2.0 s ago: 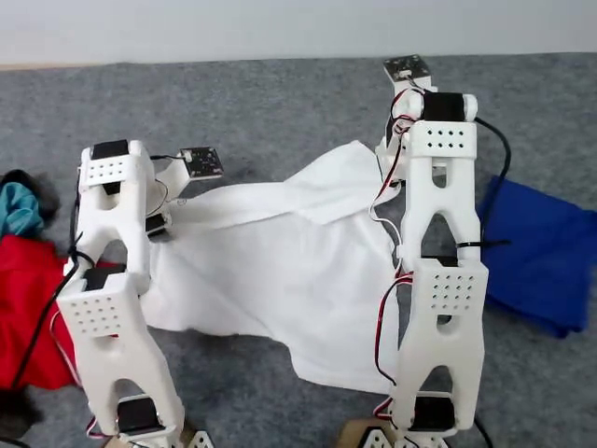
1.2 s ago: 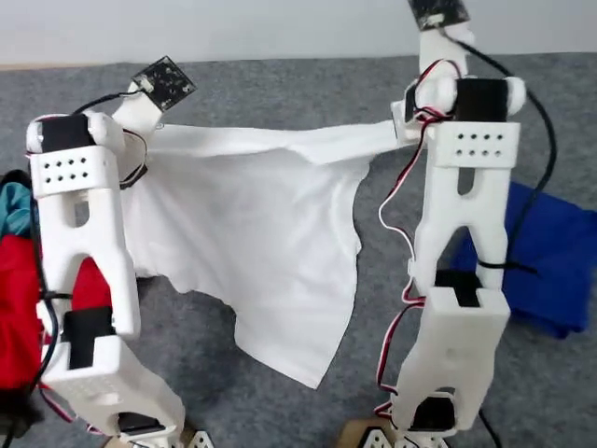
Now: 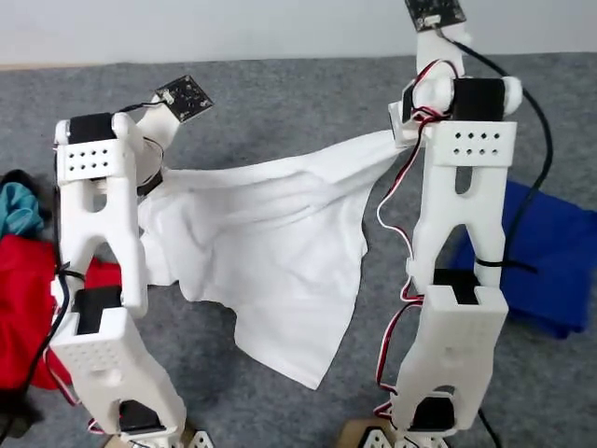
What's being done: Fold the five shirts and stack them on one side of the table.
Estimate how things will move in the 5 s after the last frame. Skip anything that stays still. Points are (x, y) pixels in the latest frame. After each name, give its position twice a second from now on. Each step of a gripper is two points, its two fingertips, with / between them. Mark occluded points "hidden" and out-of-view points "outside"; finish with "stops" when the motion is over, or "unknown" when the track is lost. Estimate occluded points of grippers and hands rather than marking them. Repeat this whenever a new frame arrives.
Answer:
white printed T-shirt: (272, 241) (257, 207) (266, 188) (275, 168) (285, 254) (291, 261) (285, 252) (278, 205) (303, 210) (303, 218) (303, 218)
left gripper: (157, 182)/(153, 175) (104, 93)/(99, 89) (52, 97)/(49, 91) (0, 101)/(0, 93) (0, 157)/(0, 149) (79, 201)/(74, 198) (121, 168)/(116, 165) (132, 89)/(126, 87) (132, 82)/(117, 75) (163, 125)/(142, 114) (207, 145)/(189, 136)
right gripper: (408, 137)/(413, 136) (424, 95)/(430, 94) (504, 54)/(511, 55) (584, 13)/(592, 15) (586, 95)/(594, 97) (455, 119)/(463, 117) (415, 119)/(421, 117) (403, 56)/(409, 53) (407, 45)/(413, 43) (398, 109)/(407, 105) (394, 131)/(409, 124)

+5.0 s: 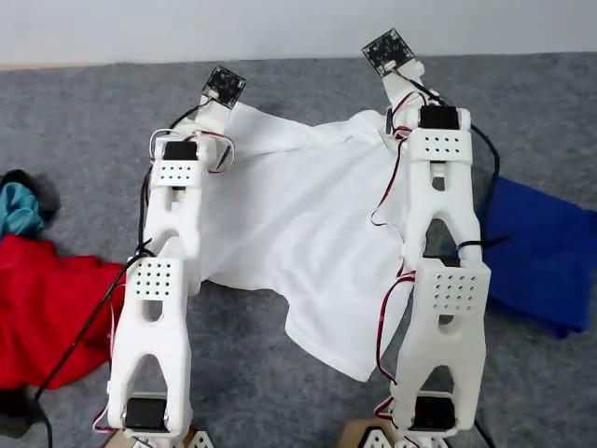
left gripper: (207, 145)/(189, 136) (202, 149)/(193, 143) (201, 145)/(189, 140) (178, 135)/(159, 131) (145, 162)/(121, 162) (110, 217)/(84, 219) (102, 229)/(75, 230) (100, 228)/(74, 229) (100, 229)/(74, 229) (104, 234)/(79, 231) (110, 240)/(87, 235)
right gripper: (394, 131)/(409, 124) (390, 133)/(409, 125) (413, 123)/(432, 116) (427, 120)/(447, 113) (418, 187)/(437, 176) (383, 298)/(396, 281) (365, 347)/(376, 327) (356, 367)/(363, 351) (352, 359)/(356, 351) (352, 339)/(356, 331) (355, 319)/(358, 313)

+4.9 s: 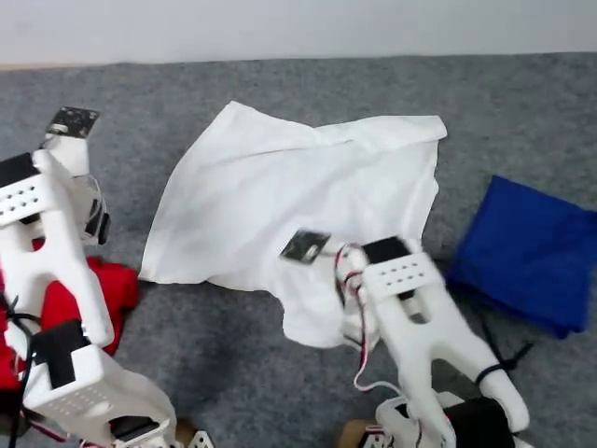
white printed T-shirt: (300, 215) (299, 212) (298, 209) (296, 204) (295, 188) (294, 173) (302, 227) (311, 272) (321, 274) (319, 260) (317, 246)
left gripper: (106, 238)/(82, 233) (126, 250)/(108, 243) (145, 261)/(134, 253) (155, 256)/(149, 248) (128, 185)/(121, 179) (101, 114)/(93, 110) (77, 154)/(69, 151) (78, 193)/(71, 189) (161, 215)/(156, 210) (166, 191)/(160, 185) (170, 167)/(165, 161)
right gripper: (353, 322)/(356, 315) (363, 307)/(367, 301) (373, 292)/(377, 286) (395, 261)/(400, 256) (466, 166)/(472, 162) (536, 71)/(544, 69) (568, 112)/(573, 111) (563, 146)/(566, 145) (439, 148)/(445, 143) (430, 142)/(436, 137) (421, 136)/(426, 131)

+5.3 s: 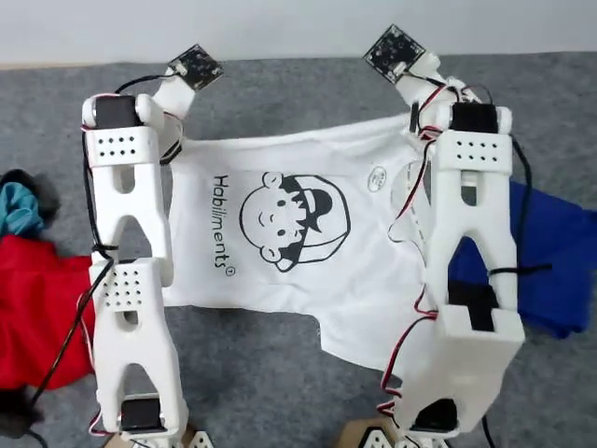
white printed T-shirt: (315, 238) (314, 258) (312, 268) (310, 273) (310, 275) (310, 275) (312, 272) (314, 269) stops
left gripper: (173, 152)/(168, 147) (173, 213)/(170, 206) (172, 269)/(170, 262) (170, 279)/(168, 270) (171, 286)/(167, 269) (171, 242)/(163, 221) (178, 222)/(167, 206) (184, 202)/(171, 191) (211, 191)/(196, 181) (282, 234)/(271, 217) (346, 303)/(342, 280)
right gripper: (415, 133)/(421, 128) (420, 177)/(424, 172) (421, 231)/(425, 225) (418, 295)/(422, 287) (422, 302)/(431, 287) (430, 267)/(443, 251) (427, 242)/(442, 229) (424, 217)/(441, 207) (427, 195)/(445, 185) outside outside

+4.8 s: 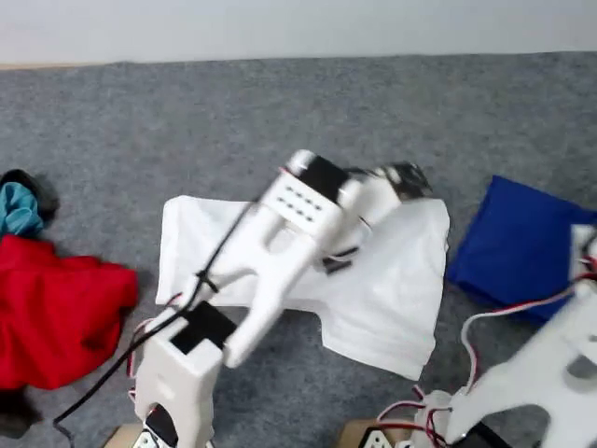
white printed T-shirt: (315, 268) (315, 268) (315, 268) (314, 260) (310, 252) (308, 251) (313, 261) (319, 271) stops
left gripper: (331, 273)/(324, 250) (368, 349)/(368, 324) (356, 360)/(358, 347) (372, 322)/(371, 312) (373, 280)/(371, 273) (363, 269)/(362, 260) (365, 310)/(366, 300) (368, 352)/(370, 339) (361, 354)/(364, 335) (359, 345)/(361, 335) (355, 305)/(355, 298)

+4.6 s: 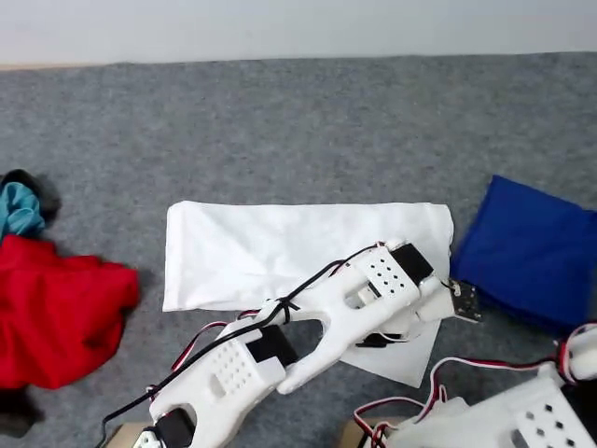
left gripper: (359, 343)/(361, 336) (354, 296)/(354, 288) (350, 257)/(345, 245) (348, 253)/(340, 231) (352, 253)/(344, 230) (362, 293)/(358, 269) (371, 290)/(368, 268) (386, 270)/(382, 254) (398, 256)/(395, 245) (389, 251)/(384, 241) (375, 239)/(367, 224)

